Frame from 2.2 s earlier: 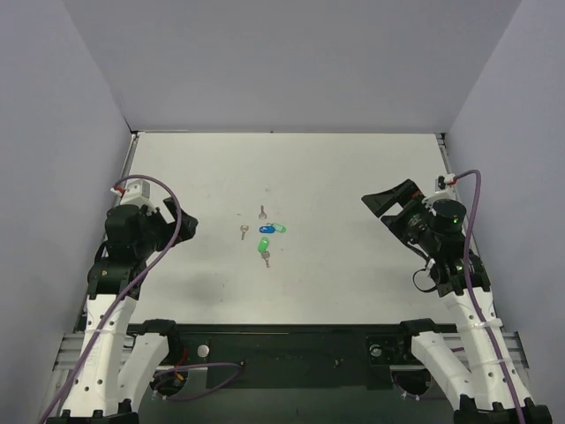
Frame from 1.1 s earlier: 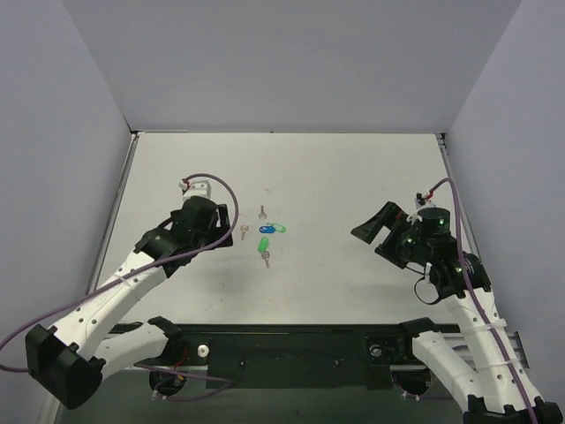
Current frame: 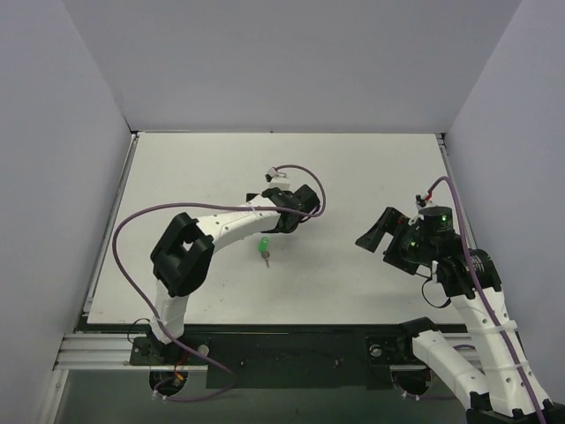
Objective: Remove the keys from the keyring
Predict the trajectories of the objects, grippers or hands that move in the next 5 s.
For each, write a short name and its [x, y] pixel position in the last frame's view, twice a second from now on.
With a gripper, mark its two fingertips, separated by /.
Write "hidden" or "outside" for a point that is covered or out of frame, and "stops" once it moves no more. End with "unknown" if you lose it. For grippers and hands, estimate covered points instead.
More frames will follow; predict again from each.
green key tag: [263, 244] [263, 244] [263, 244] [262, 245] [259, 250] [262, 253] hidden [276, 222] [280, 216] [281, 207] [280, 204]
silver key: [266, 259] [266, 259] [266, 259] [265, 260] [262, 265] [264, 268] [263, 251] [271, 232] [283, 229] [283, 223] [282, 219]
metal keyring: [263, 252] [263, 252] [263, 252] [262, 253] [261, 258] [263, 260] [267, 241] [275, 227] [282, 223] [286, 216] [284, 213]
robot's left gripper: [246, 223]/[271, 224] [255, 223]/[276, 227] [252, 236]/[269, 239] [249, 241]/[260, 243] [255, 245]/[256, 245] [259, 244]/[259, 244] [265, 230]/[265, 230] [273, 210]/[274, 210] [279, 203]/[279, 203] [279, 196]/[279, 196] [280, 191]/[281, 191]
robot's right gripper: [357, 243]/[383, 257] [356, 246]/[382, 261] [355, 246]/[381, 261] [354, 247]/[379, 261] [353, 247]/[379, 262] [352, 246]/[377, 261] [345, 233]/[366, 249] [349, 209]/[357, 221] [324, 207]/[329, 209] [297, 199]/[299, 195] [283, 202]/[281, 196]

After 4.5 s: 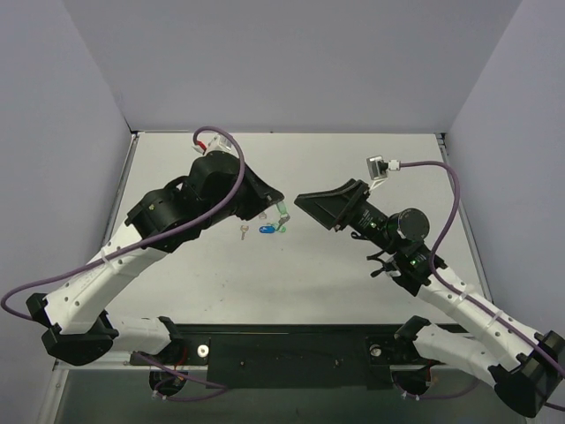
green key tag: [282, 207] [280, 204] [278, 201] [277, 197] [278, 187] [274, 185] [271, 185] [270, 185] [268, 185] [266, 188] [263, 194]
silver key: [282, 223] [282, 219] [283, 215] [279, 214] [280, 204] [278, 206] [275, 209] [271, 211] [269, 210] [268, 212] [268, 219]
metal keyring: [286, 216] [284, 212] [283, 209] [281, 206] [282, 196] [279, 195] [275, 195] [273, 196] [272, 197] [270, 198] [269, 205]
robot's left gripper: [280, 196]/[280, 195] [280, 191]/[280, 191] [278, 189]/[278, 189] [275, 184]/[275, 184] [276, 174]/[276, 174] [272, 172]/[272, 172] [267, 171]/[267, 171] [267, 172]/[267, 172] [265, 172]/[266, 172] [263, 174]/[263, 174] [259, 180]/[259, 180]
robot's right gripper: [296, 199]/[298, 195] [283, 203]/[281, 196] [282, 204]/[279, 196] [281, 201]/[280, 193] [273, 207]/[272, 201] [272, 207]/[271, 203] [273, 205]/[272, 202] [270, 203]/[270, 201] [269, 204]/[268, 202] [268, 204]/[268, 204] [265, 209]/[265, 209]

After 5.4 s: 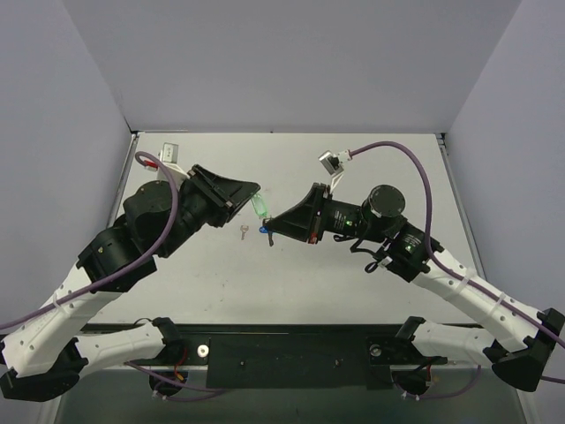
green key tag: [260, 206] [272, 252] [277, 265] [278, 270] [277, 274] [278, 275] [277, 265] [273, 245] [270, 239] [267, 232] [267, 233]
silver key: [269, 231] [281, 257] [288, 272] [290, 275] [291, 276] [291, 278] [290, 267] [287, 248] [286, 239] [282, 235] [281, 233]
metal keyring: [267, 218] [274, 243] [280, 259] [282, 262] [282, 264] [282, 267] [282, 256] [276, 236] [274, 229] [270, 223] [269, 222]
robot's left gripper: [252, 190]/[256, 185] [260, 210]/[266, 208] [272, 240]/[276, 244] [276, 251]/[280, 255] [279, 255]/[282, 258] [284, 259]/[284, 259] [281, 248]/[281, 248] [275, 229]/[275, 229] [270, 219]/[270, 219] [266, 215]/[266, 215] [265, 214]/[265, 214]
robot's right gripper: [265, 225]/[266, 224] [275, 253]/[275, 252] [282, 268]/[282, 267] [283, 269]/[283, 268] [285, 270]/[285, 269] [284, 274]/[285, 273] [285, 268]/[285, 261] [280, 239]/[281, 235] [278, 224]/[278, 222] [276, 223]/[276, 221] [271, 224]/[272, 222]

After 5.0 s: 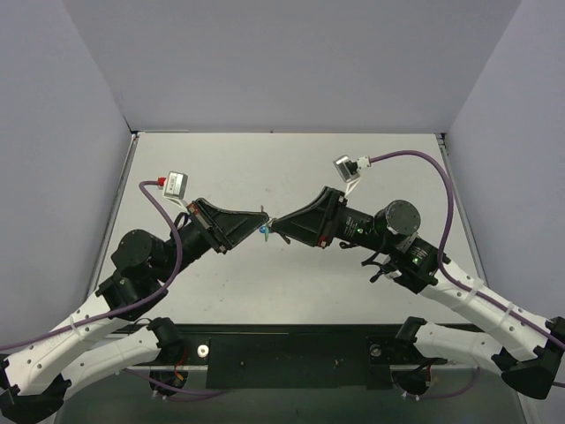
green key tag: [267, 233] [266, 232] [269, 243] [272, 254] [272, 256] [265, 247] [259, 254] [257, 254] [255, 254] [254, 265] [257, 278]
silver key: [281, 233] [280, 233] [284, 243] [288, 253] [288, 255] [280, 251] [273, 253] [271, 254] [270, 255] [272, 265] [275, 277]
metal keyring: [269, 222] [268, 221] [272, 232] [275, 243] [275, 246] [267, 238] [260, 241] [259, 243] [257, 243] [256, 255] [260, 267]
robot's left gripper: [265, 214]/[265, 214] [265, 214]/[265, 214] [266, 220]/[266, 220] [272, 239]/[272, 239] [249, 237]/[252, 246] [249, 234]/[247, 240] [252, 233]/[251, 236] [257, 235]/[256, 236] [255, 237]/[255, 237] [256, 249]/[256, 249] [262, 260]/[262, 260]
robot's right gripper: [272, 224]/[272, 222] [268, 225]/[268, 224] [269, 230]/[269, 230] [275, 249]/[275, 248] [276, 250]/[277, 249] [267, 243]/[267, 243] [260, 245]/[260, 244] [257, 248]/[257, 247] [256, 248]/[257, 247] [257, 260]/[257, 259] [260, 274]/[260, 272]

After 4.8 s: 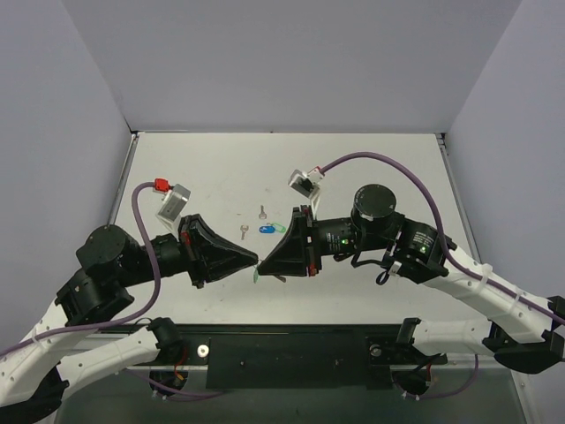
green key tag: [256, 274] [259, 285] [264, 293] [263, 287] [257, 277] [255, 275] [255, 272] [255, 271] [255, 268] [254, 266] [259, 275]
silver key: [274, 274] [276, 284] [281, 293] [279, 288] [273, 279] [271, 276] [271, 274] [272, 272] [270, 269] [269, 269] [274, 277]
metal keyring: [259, 263] [262, 275] [267, 284] [264, 278] [258, 268] [257, 265] [258, 261] [259, 260] [259, 257] [258, 256] [263, 265]
robot's left gripper: [259, 257]/[259, 257] [262, 268]/[262, 268] [267, 278]/[267, 278] [243, 245]/[247, 263] [248, 241]/[248, 250] [252, 243]/[251, 251] [259, 248]/[258, 253] [262, 254]/[262, 254] [260, 249]/[260, 249] [258, 247]/[258, 247] [263, 259]/[263, 259]
robot's right gripper: [258, 270]/[258, 269] [261, 282]/[261, 281] [266, 292]/[266, 291] [265, 288]/[265, 287] [258, 274]/[258, 273] [256, 271]/[257, 269] [257, 269]/[257, 267] [257, 267]/[257, 265] [257, 267]/[258, 263] [257, 261]/[257, 260] [261, 271]/[262, 269]

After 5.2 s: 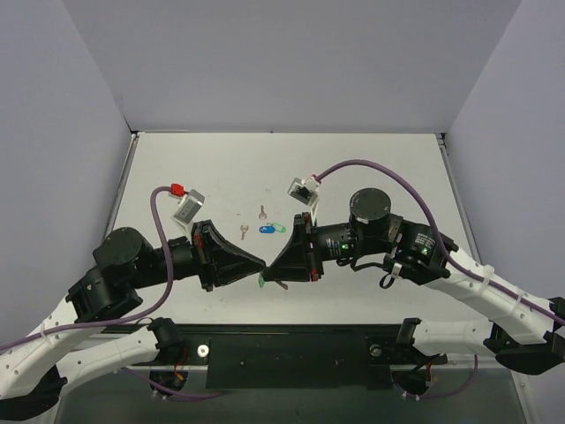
green key tag: [261, 279] [261, 277] [261, 274] [260, 269] [257, 261] [257, 256] [260, 258] [265, 267] [271, 273] [267, 261] [259, 258]
silver key: [276, 280] [277, 279] [277, 277] [276, 274] [273, 267] [272, 264] [275, 266] [280, 275] [284, 281] [280, 271] [274, 265]
metal keyring: [265, 269] [265, 268] [264, 265] [262, 260] [261, 251] [262, 247] [265, 252] [270, 261] [273, 268] [267, 257] [261, 249]
robot's left gripper: [266, 264]/[266, 264] [270, 272]/[270, 272] [255, 251]/[258, 270] [253, 238]/[254, 248] [257, 234]/[257, 242] [264, 239]/[264, 242] [268, 244]/[268, 244] [273, 258]/[273, 258] [275, 262]/[276, 270] [250, 247]/[248, 269] [255, 237]/[254, 254]
robot's right gripper: [264, 275]/[264, 274] [267, 282]/[268, 281] [267, 280]/[267, 278] [261, 263]/[262, 262] [259, 256]/[259, 254] [259, 256]/[259, 254] [262, 256]/[262, 255] [268, 269]/[268, 268] [271, 275]/[271, 274] [267, 266]/[268, 264] [261, 258]/[261, 257]

